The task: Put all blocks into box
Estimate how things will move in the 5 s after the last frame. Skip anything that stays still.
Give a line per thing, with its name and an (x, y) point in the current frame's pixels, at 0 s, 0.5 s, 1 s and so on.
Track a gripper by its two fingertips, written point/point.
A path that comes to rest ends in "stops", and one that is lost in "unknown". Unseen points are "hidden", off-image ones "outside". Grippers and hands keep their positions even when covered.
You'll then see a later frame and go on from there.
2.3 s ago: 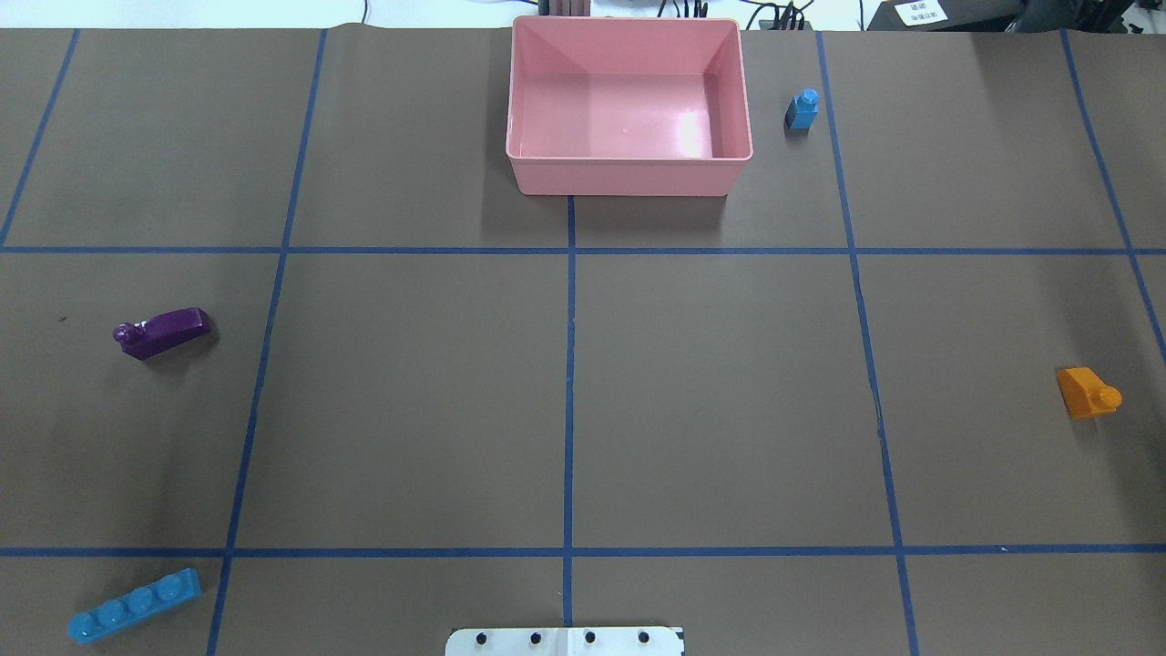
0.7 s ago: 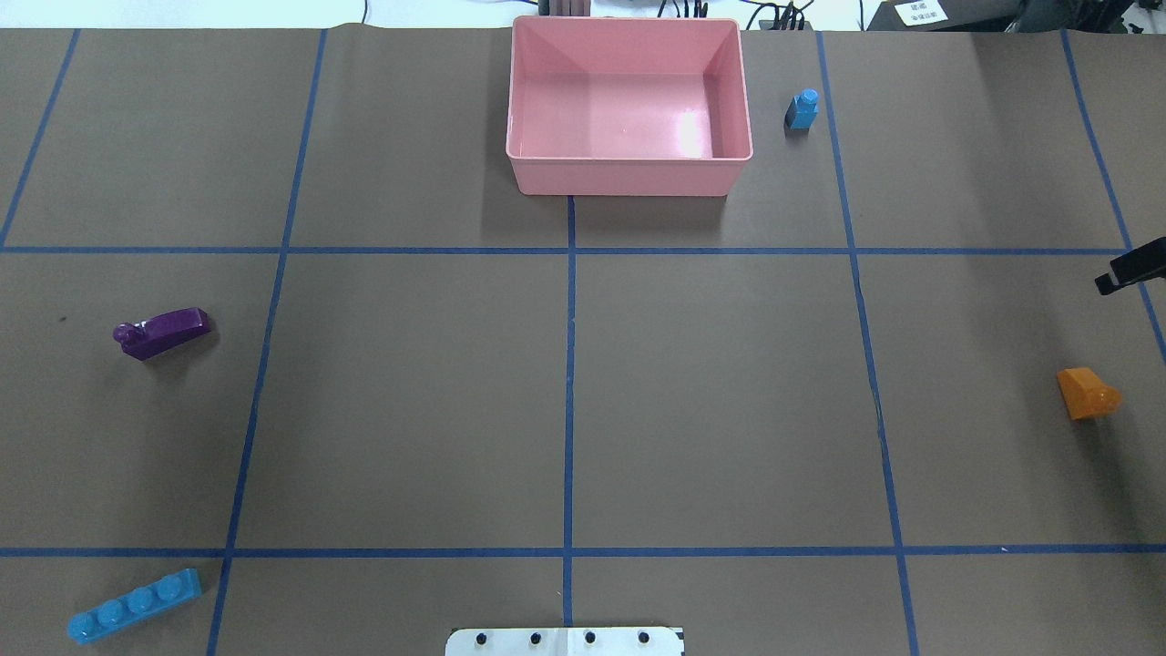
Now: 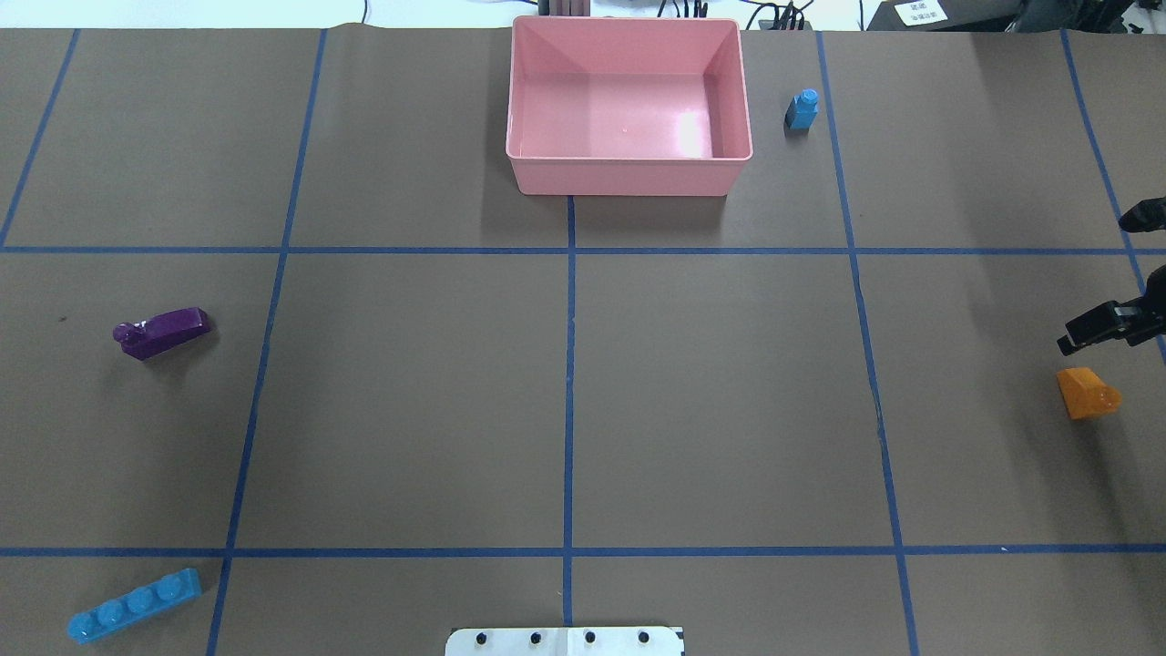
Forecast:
orange block: (1088, 392) (1088, 392) (1083, 393) (1087, 388) (1120, 338) (1064, 266) (1012, 199) (973, 150) (937, 108) (903, 78) (870, 58)
robot's left gripper: outside outside outside outside outside outside/(11, 234) (40, 267)/(80, 307) (92, 303)/(126, 347) (115, 310)/(147, 355) (130, 314)/(162, 359) (142, 323)/(173, 368)
robot's right gripper: (1072, 361)/(1134, 352) (1064, 388)/(1125, 378) (1062, 403)/(1109, 395) (1078, 402)/(1101, 398) (1117, 360)/(1140, 357) (1052, 276)/(1075, 277) (987, 196)/(1011, 199) (958, 159)/(982, 162) (914, 106)/(939, 112) (888, 82)/(913, 89) (849, 58)/(874, 66)

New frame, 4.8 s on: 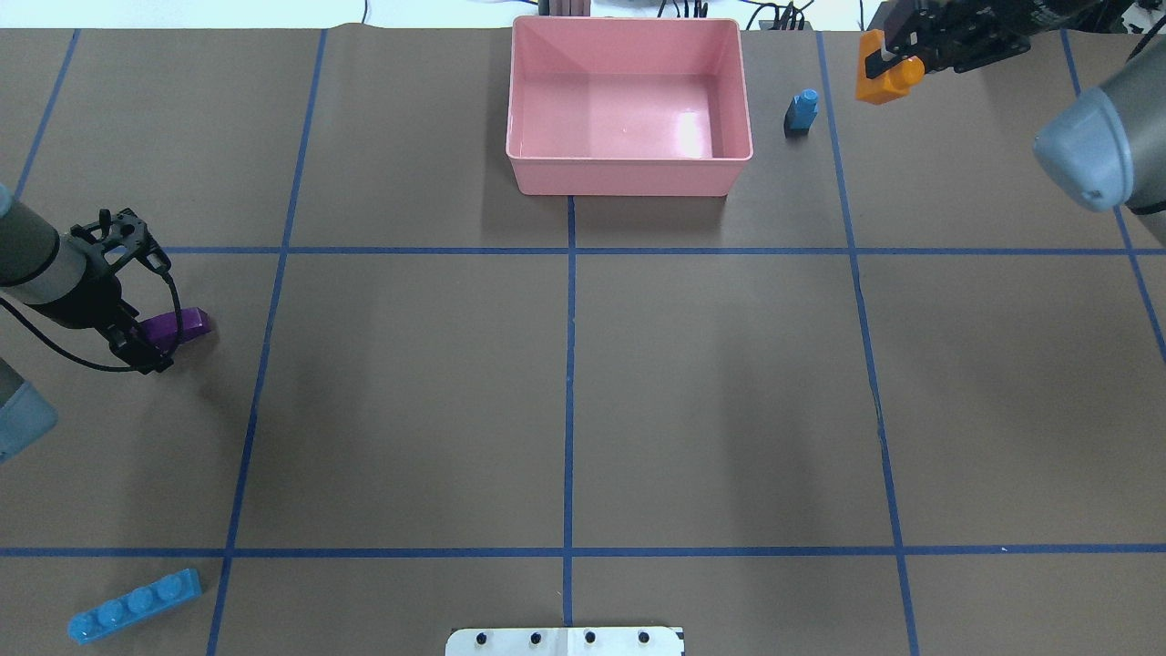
orange block: (887, 67) (846, 46) (809, 38) (773, 31) (694, 57) (664, 104) (638, 148) stops
purple block: (164, 332) (164, 332) (167, 332) (171, 332) (167, 292) (195, 240) (241, 185) (370, 92) (468, 56) (532, 56) (552, 73)
robot's left gripper: (138, 321)/(169, 367) (149, 324)/(178, 366) (166, 333)/(178, 351) (167, 319)/(180, 336) (162, 290)/(176, 306) (172, 252)/(189, 267) (240, 193)/(262, 201) (376, 95)/(402, 95) (490, 54)/(515, 51) (531, 58)/(556, 57) (546, 76)/(571, 75)
robot's right gripper: (871, 71)/(896, 78) (827, 46)/(852, 54) (792, 29)/(818, 37) (713, 29)/(739, 36) (663, 50)/(688, 55) (666, 89)/(691, 92) (685, 47)/(750, 61) (764, 61)/(831, 64) (795, 70)/(862, 65) (809, 77)/(871, 71) (788, 76)/(848, 70)

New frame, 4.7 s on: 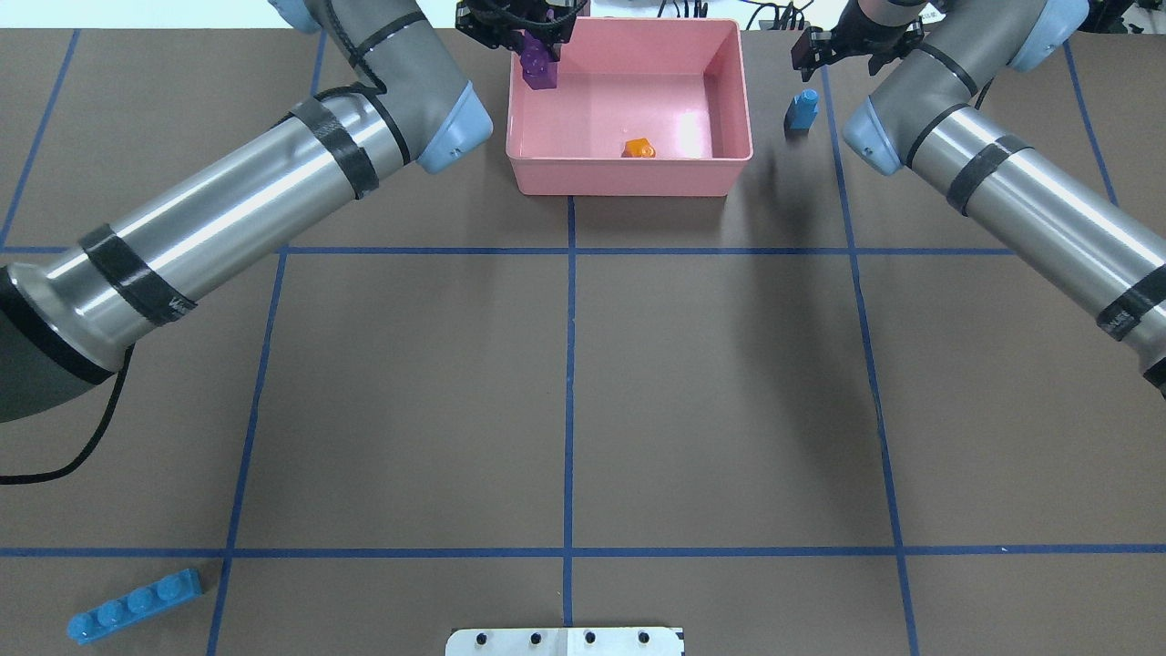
purple block: (537, 60) (559, 78) (561, 77) (577, 129) stops
small blue block: (802, 109) (802, 109) (802, 109) (812, 109) (818, 80) hidden hidden hidden (624, 51) (588, 75) (570, 80)
robot's left gripper: (536, 65)/(561, 64) (552, 77)/(576, 77) (553, 73)/(577, 72) (548, 78)/(599, 73) (553, 71)/(620, 63) (546, 62)/(621, 50) (435, 98)/(511, 95) (331, 173)/(406, 175) (278, 287)/(353, 293) (234, 399)/(307, 419) (220, 473)/(289, 503)
robot's right gripper: (803, 75)/(865, 69) (785, 85)/(844, 78) (783, 112)/(839, 104) (798, 117)/(825, 114) (812, 72)/(834, 70) outside outside (635, 3)/(660, 2) (613, 42)/(644, 40) (600, 24)/(666, 24) (667, 15)/(740, 23)

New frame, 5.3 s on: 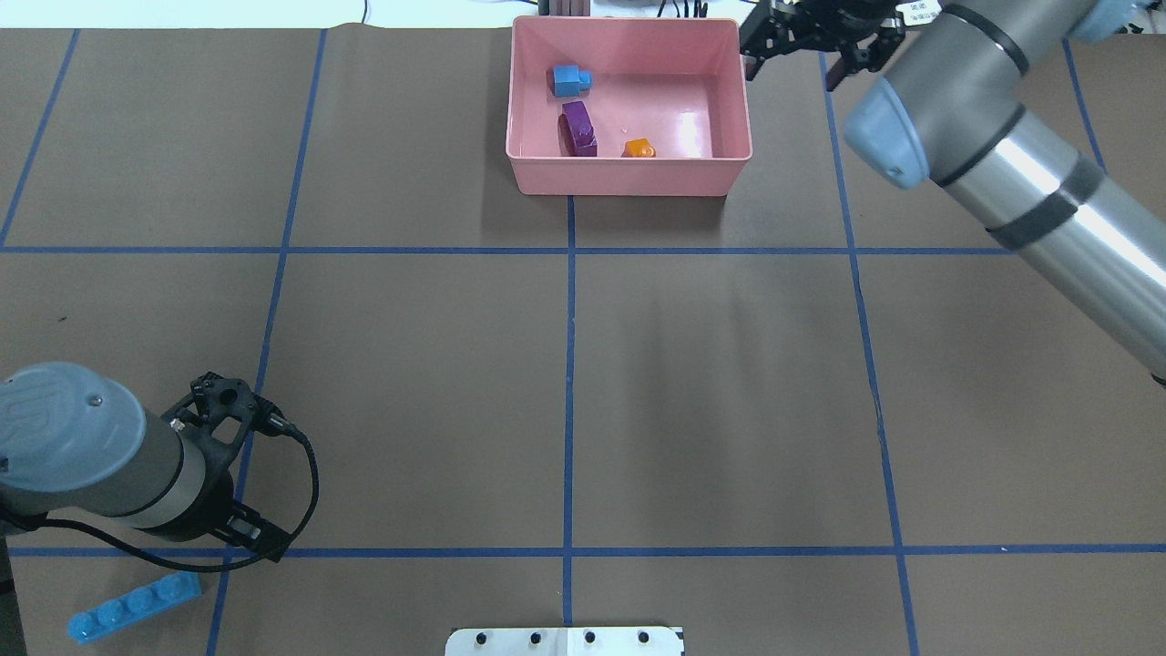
long blue block: (135, 605) (135, 605) (135, 605) (135, 605) (135, 605) (135, 605) (135, 605) (137, 609) (143, 615) (153, 616) (191, 573)
robot's left gripper: (209, 508)/(276, 545) (174, 553)/(239, 596) (136, 573)/(201, 619) (104, 569)/(165, 619) (105, 573)/(164, 624) (117, 575)/(174, 625) (124, 579)/(180, 628) (133, 586)/(176, 627) (148, 594)/(169, 617) (154, 595)/(175, 617) (192, 559)/(214, 579)
robot's right gripper: (752, 75)/(826, 85) (910, 171)/(986, 177) (1011, 231)/(1088, 226) (1038, 252)/(1115, 245) (1045, 259)/(1123, 253) (1065, 280)/(1143, 273) (1078, 292)/(1158, 285) (1083, 294)/(1164, 288) (1086, 291)/(1164, 285) (1096, 290)/outside outside

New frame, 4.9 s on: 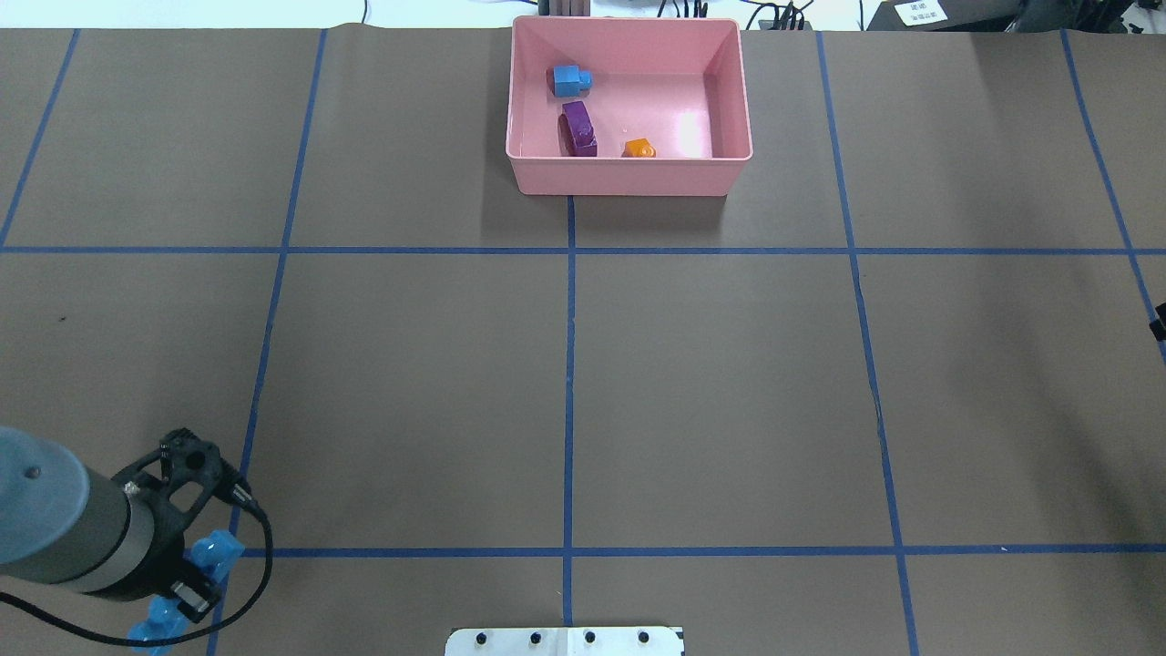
long blue block: (188, 589) (209, 477) (241, 394) (296, 260) (357, 178) (396, 146) (420, 128) (450, 110) (508, 89) (558, 74) (582, 76)
robot's left gripper: (184, 573)/(205, 594) (206, 454)/(231, 468) (251, 340)/(277, 348) (297, 231)/(324, 235) (350, 155)/(379, 155) (376, 133)/(406, 133) (387, 125)/(417, 125) (435, 85)/(465, 85) (480, 58)/(509, 56) (549, 48)/(575, 41) (572, 69)/(596, 61)
robot's right gripper: (1159, 333)/outside outside outside outside outside outside outside outside outside outside outside

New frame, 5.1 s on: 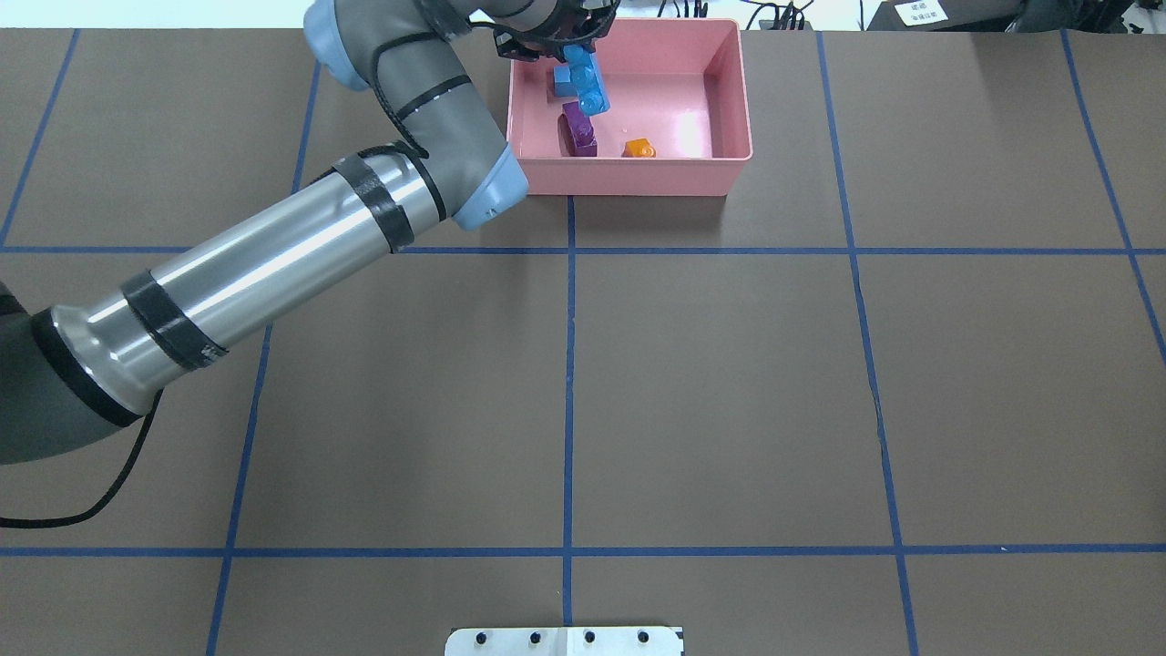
long blue block: (585, 77) (620, 107) (625, 105) stops
green block: hidden hidden hidden (1146, 47) (884, 61) (724, 75) (713, 128) (712, 154) stops
robot's left gripper: (574, 72)/(598, 65) (555, 81)/(615, 56) (479, 31)/outside outside outside outside outside (75, 22)/(158, 23) outside/(47, 95) outside outside
robot's right gripper: outside outside outside (1152, 39)/outside (855, 54)/(883, 49) (712, 66)/(738, 64) (687, 70)/(738, 68) (716, 60)/(787, 60) (886, 126)/(969, 114) (1062, 204)/(1143, 187) outside

